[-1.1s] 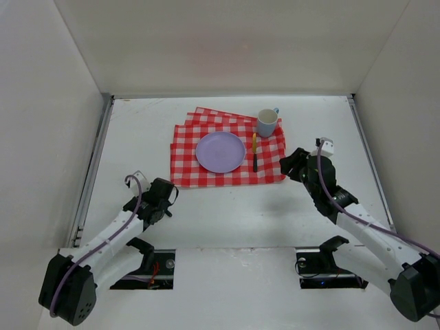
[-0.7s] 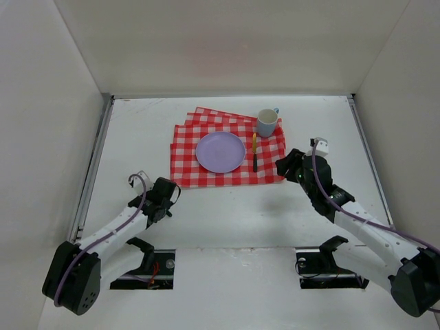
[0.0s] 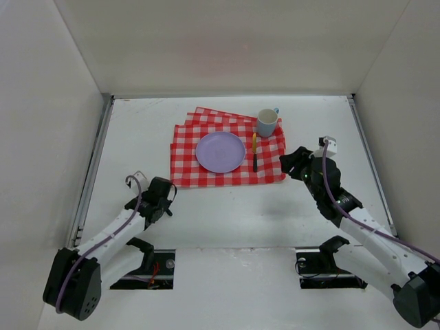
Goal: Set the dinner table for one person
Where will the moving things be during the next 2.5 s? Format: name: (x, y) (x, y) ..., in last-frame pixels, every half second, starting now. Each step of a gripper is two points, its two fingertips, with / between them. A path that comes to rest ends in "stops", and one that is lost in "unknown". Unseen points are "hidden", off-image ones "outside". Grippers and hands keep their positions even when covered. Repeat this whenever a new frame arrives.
dark-handled fork: (157, 201) (178, 175) (188, 157) (188, 153) (189, 156) hidden
robot's left gripper: (160, 204)/(163, 202) (180, 180)/(184, 179) (188, 162)/(191, 161) (186, 158)/(190, 158) (186, 162)/(190, 162) (180, 161)/(190, 160)

